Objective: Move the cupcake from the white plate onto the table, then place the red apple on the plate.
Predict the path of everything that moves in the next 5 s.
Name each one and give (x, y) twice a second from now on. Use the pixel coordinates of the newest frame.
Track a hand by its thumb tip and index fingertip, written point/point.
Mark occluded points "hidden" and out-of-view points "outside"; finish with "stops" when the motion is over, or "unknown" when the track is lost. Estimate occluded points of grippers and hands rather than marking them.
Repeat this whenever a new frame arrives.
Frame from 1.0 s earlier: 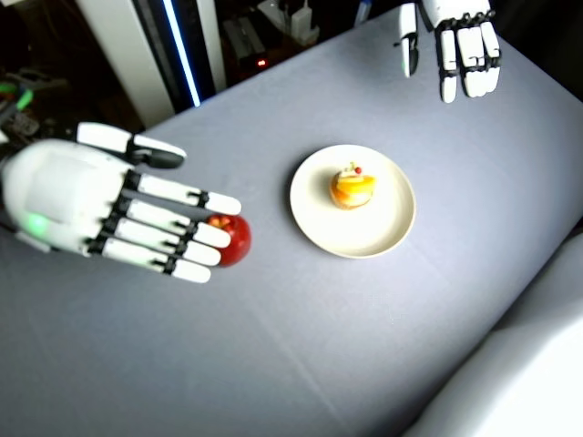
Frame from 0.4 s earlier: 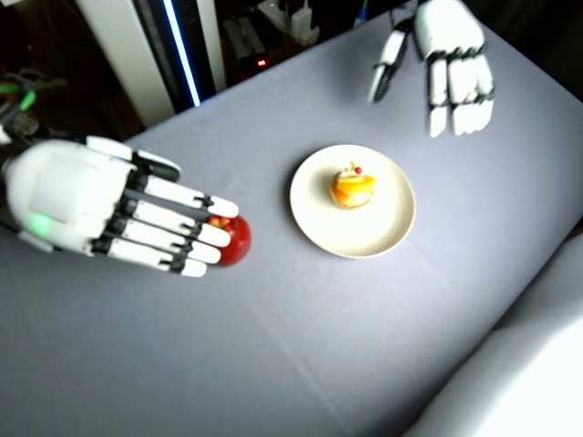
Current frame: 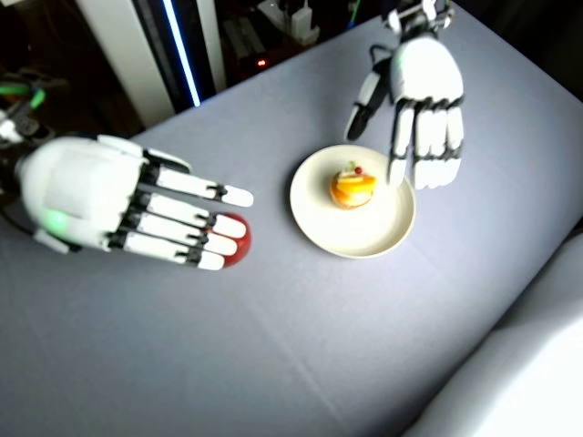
orange cupcake with fruit topping: (353, 188) (353, 188) (353, 182) (407, 132) (417, 117) stops
red apple: (226, 239) (226, 239) (226, 239) (226, 239) (226, 239) (226, 239) (226, 239) (227, 235) (236, 232) (242, 230) (239, 228)
left white robot hand: (189, 169)/(251, 200) (191, 171)/(254, 201) (191, 177)/(251, 207) (192, 175)/(254, 205) (190, 176)/(252, 206) (189, 173)/(251, 208) (190, 182)/(256, 219) (198, 204)/(253, 230) (211, 222)/(259, 237) (217, 222)/(271, 237) (220, 216)/(281, 228)
right white robot hand: (350, 139)/(394, 185) (338, 160)/(363, 210) (344, 168)/(359, 198) (394, 123)/(415, 147) (403, 112)/(425, 134) (396, 111)/(431, 136) (388, 100)/(450, 124) (383, 88)/(455, 106) (379, 80)/(456, 93) (380, 77)/(456, 87) (380, 76)/(456, 87)

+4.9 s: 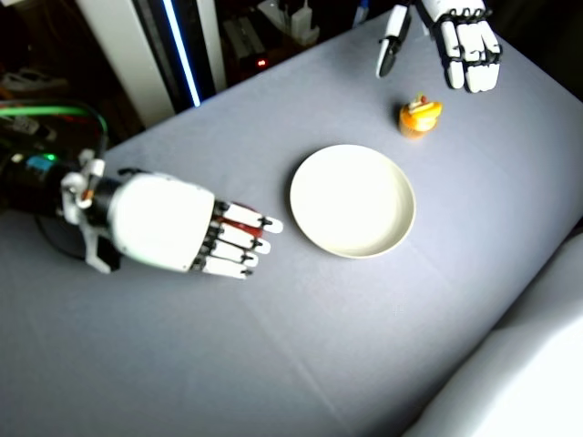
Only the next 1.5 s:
red apple: (239, 228) hidden hidden (363, 194)
left white robot hand: (217, 216)/(281, 228) (233, 218)/(279, 229) (363, 158)/(401, 167) (373, 171)/(415, 170)

